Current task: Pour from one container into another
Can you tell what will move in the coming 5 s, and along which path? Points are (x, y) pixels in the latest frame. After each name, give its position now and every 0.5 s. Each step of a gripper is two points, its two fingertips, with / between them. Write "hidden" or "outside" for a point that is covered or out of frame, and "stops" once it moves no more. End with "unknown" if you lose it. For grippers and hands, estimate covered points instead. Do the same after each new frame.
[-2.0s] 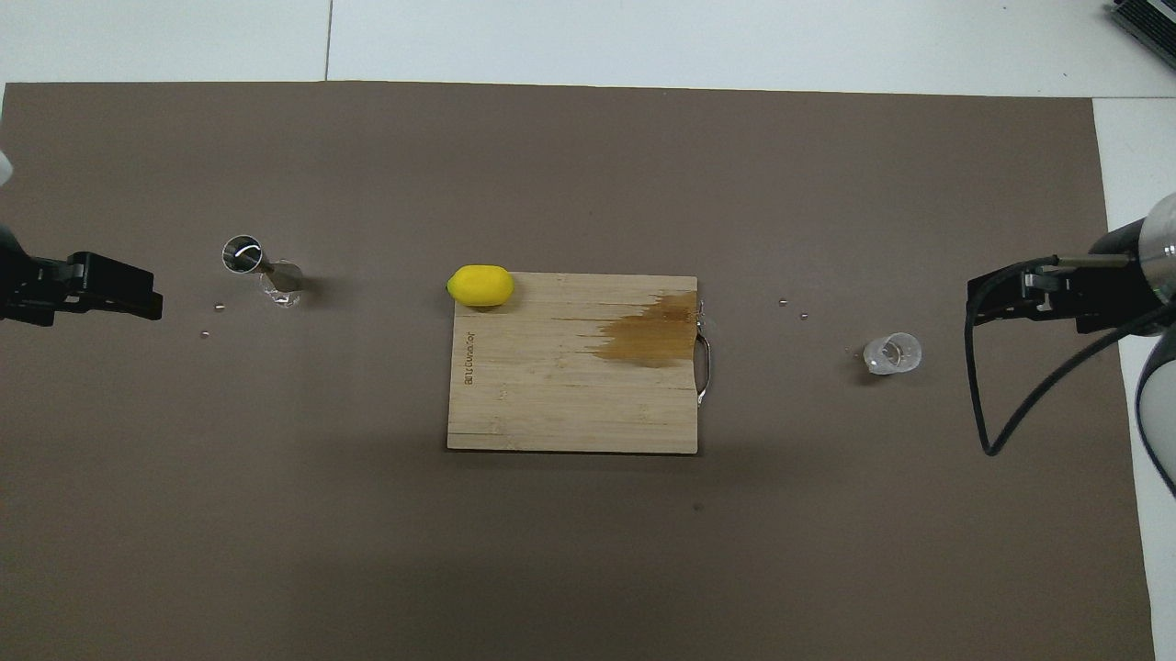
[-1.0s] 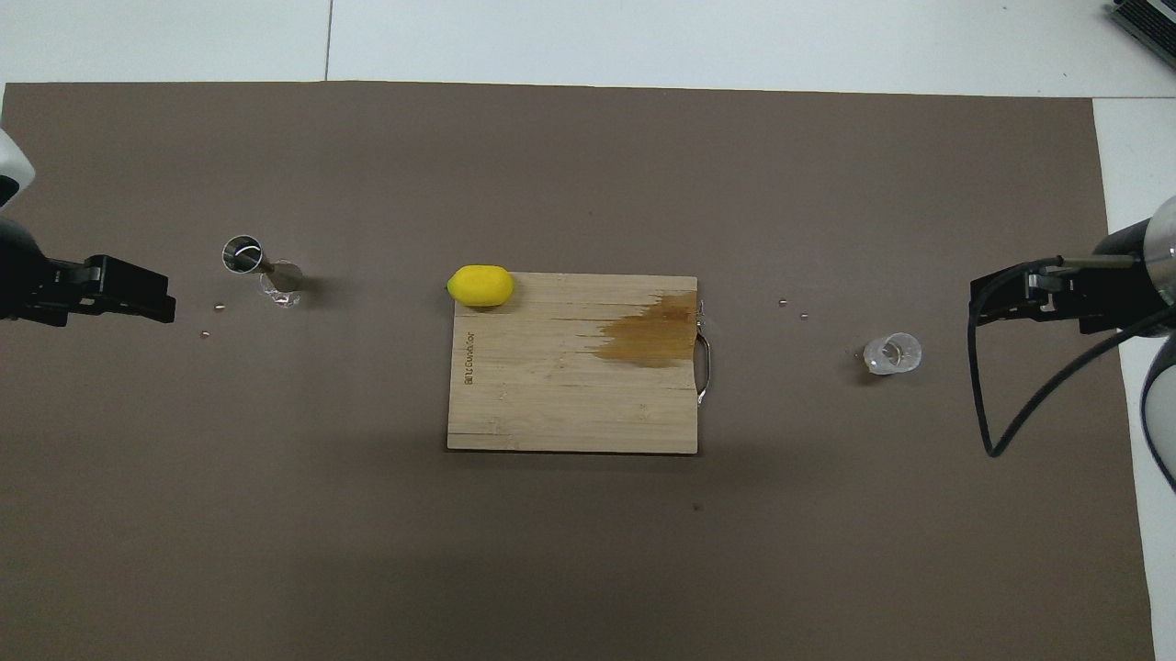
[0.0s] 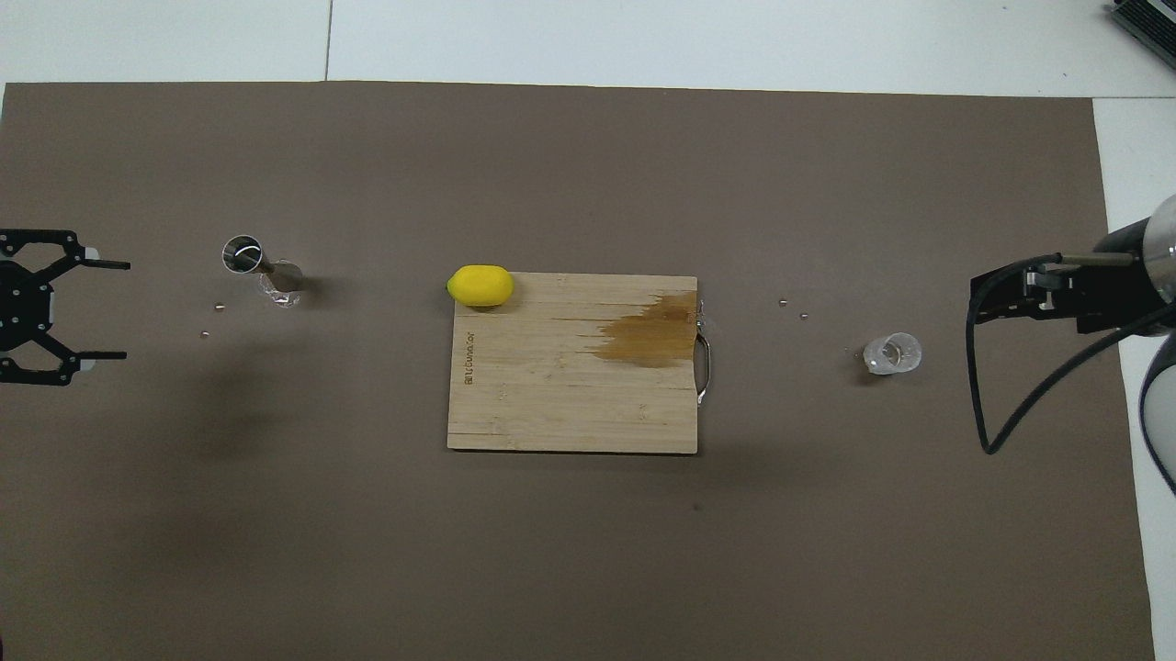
metal jigger: (261, 268) (261, 268) (261, 268) (261, 268) (261, 268) (261, 268) (261, 267) (276, 258) (351, 238) (460, 242) (606, 292)
robot's left gripper: (124, 272)/(115, 354) (134, 244)/(168, 303) (188, 230)/(229, 278) (213, 233)/(254, 275) (217, 234)/(256, 274) (227, 234)/(261, 268) (231, 236)/(262, 266) (243, 237)/(267, 263) (321, 208)/(340, 238) (478, 216)/(497, 250) (601, 271)/(622, 303)
robot's right gripper: (1076, 322)/(975, 313) (1073, 321)/(973, 315) (1071, 321)/(971, 315) (1071, 322)/(969, 316) (1071, 322)/(968, 316) (1071, 322)/(968, 316) (1070, 323)/(967, 317) (1068, 323)/(966, 317) (1067, 323)/(965, 318) (1084, 327)/(982, 312) (1055, 345)/(976, 288)

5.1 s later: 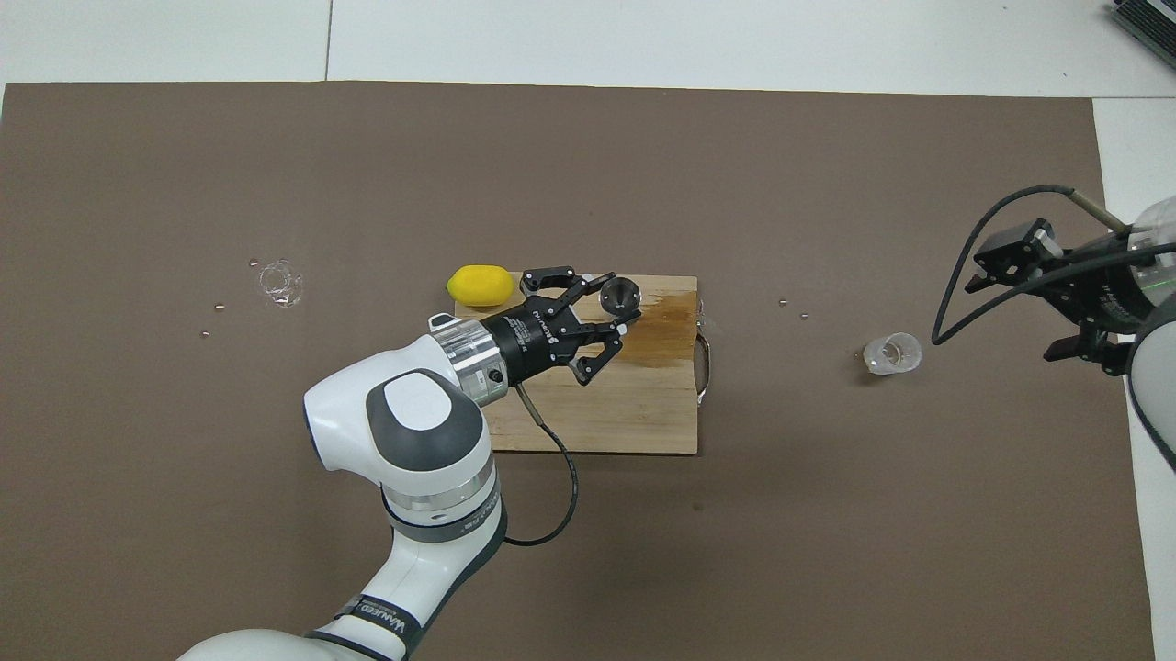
metal jigger: (621, 297) (649, 294) (655, 302) (661, 310) stops
clear shot glass: (893, 354) (893, 354) (893, 354) (893, 354) (893, 354) (893, 354) (896, 350) (879, 326) (818, 286) (758, 283) (703, 298)
robot's left gripper: (608, 274)/(629, 306) (647, 276)/(668, 307) (651, 283)/(672, 314) (656, 289)/(676, 321) (651, 286)/(676, 325) (643, 282)/(680, 341) (644, 265)/(685, 328) (510, 177)/(560, 245) (322, 88)/(376, 168) (264, 86)/(283, 176) (196, 133)/(179, 213)
robot's right gripper: (1046, 349)/(973, 287) (975, 363)/(944, 291) (940, 357)/(923, 290) (926, 368)/(913, 305) (897, 377)/(884, 317) (886, 381)/(873, 325) (880, 368)/(873, 336) (862, 345)/(856, 310) (799, 310)/(796, 273) (731, 309)/(724, 271) (715, 320)/(702, 283)

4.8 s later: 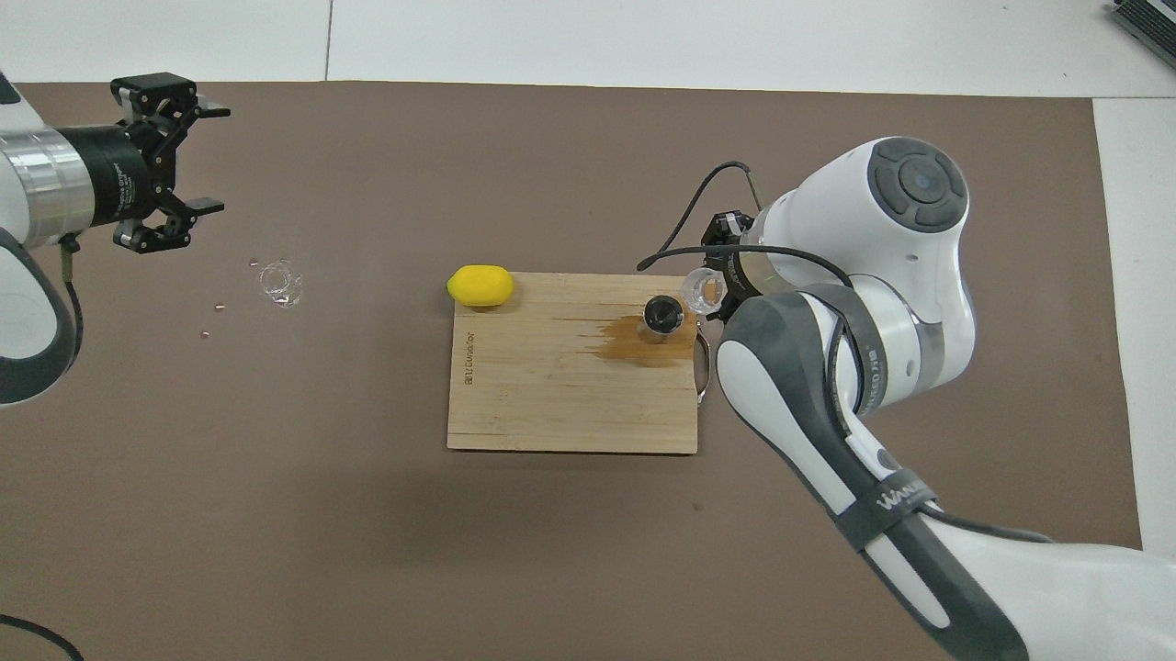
robot's left gripper: (219, 106)/(219, 193) (158, 163)/(127, 235) (146, 220)/(78, 264) (149, 288)/(59, 299) (106, 315)/(1, 319) (107, 319)/(2, 324) (140, 321)/(38, 322) (149, 329)/(48, 330) stops

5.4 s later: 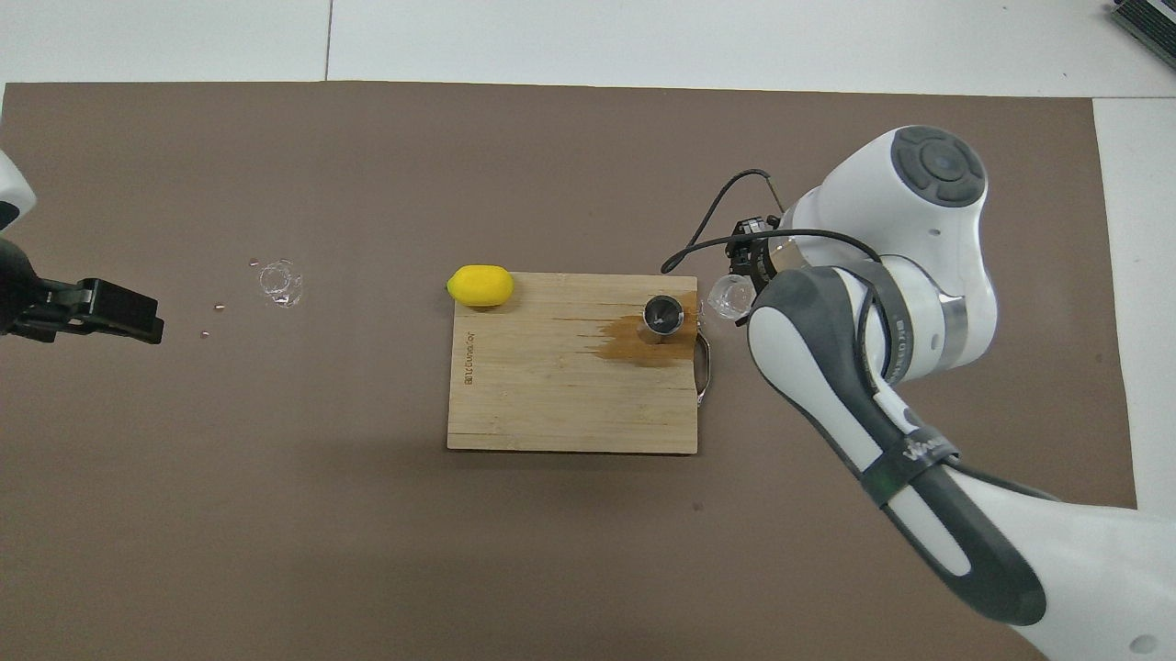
clear shot glass: (731, 296) (813, 310) (887, 332) (908, 341) stops
robot's right gripper: (747, 319)/(735, 284) (818, 329)/(811, 294) (878, 354)/(873, 320) (903, 364)/(898, 331) (924, 375)/(916, 311) (958, 382)/(938, 317) (935, 382)/(877, 341) (953, 323)/(871, 307) (1068, 299)/(965, 278) (1070, 331)/(966, 316) (1064, 325)/(960, 315)

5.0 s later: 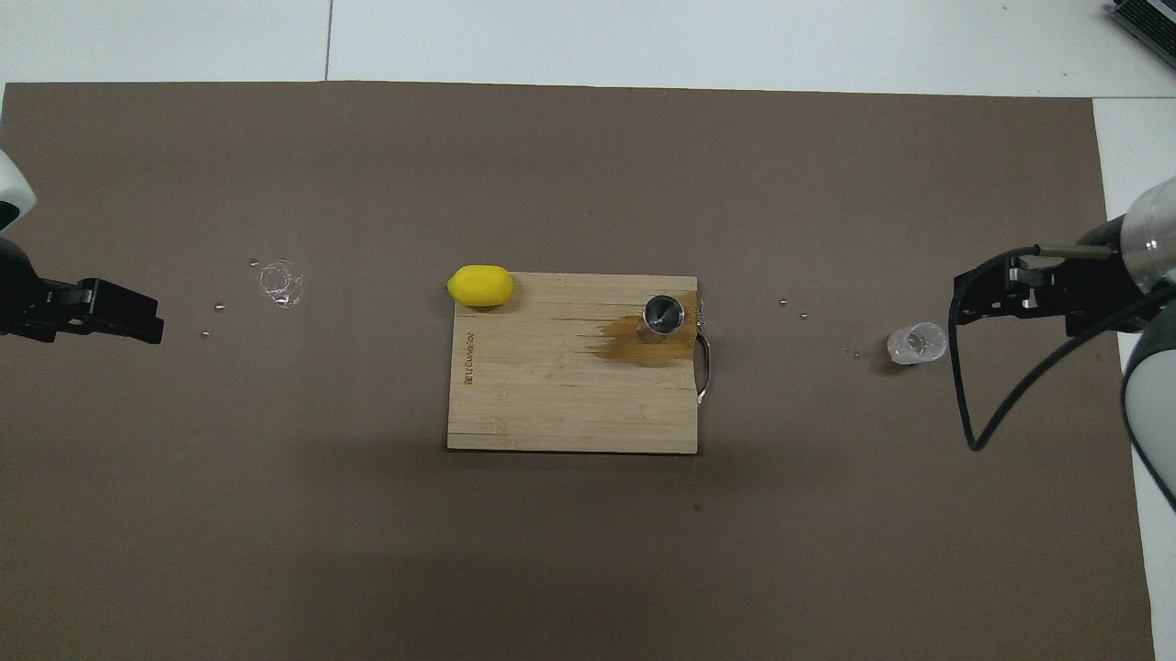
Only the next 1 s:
robot's left gripper: (151, 329)/(50, 329) (151, 329)/(50, 329) (149, 305)/(48, 304)

